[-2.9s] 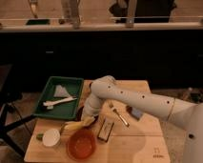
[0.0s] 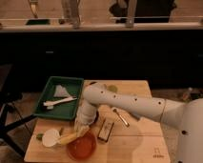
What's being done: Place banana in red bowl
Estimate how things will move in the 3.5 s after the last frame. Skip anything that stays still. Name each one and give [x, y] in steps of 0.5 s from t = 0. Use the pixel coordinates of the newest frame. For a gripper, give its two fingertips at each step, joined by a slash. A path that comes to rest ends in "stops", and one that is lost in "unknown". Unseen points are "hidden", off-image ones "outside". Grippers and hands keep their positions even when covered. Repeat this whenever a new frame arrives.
yellow banana: [73, 137] [75, 137] [77, 137] [79, 138] [80, 139] [80, 139] [82, 141] [84, 144]
robot's right gripper: [76, 136]/[75, 134] [77, 136]/[76, 134] [80, 136]/[79, 134] [83, 137]/[83, 136] [85, 138]/[84, 136] [87, 144]/[82, 132] [90, 148]/[81, 127] [90, 147]/[81, 126]

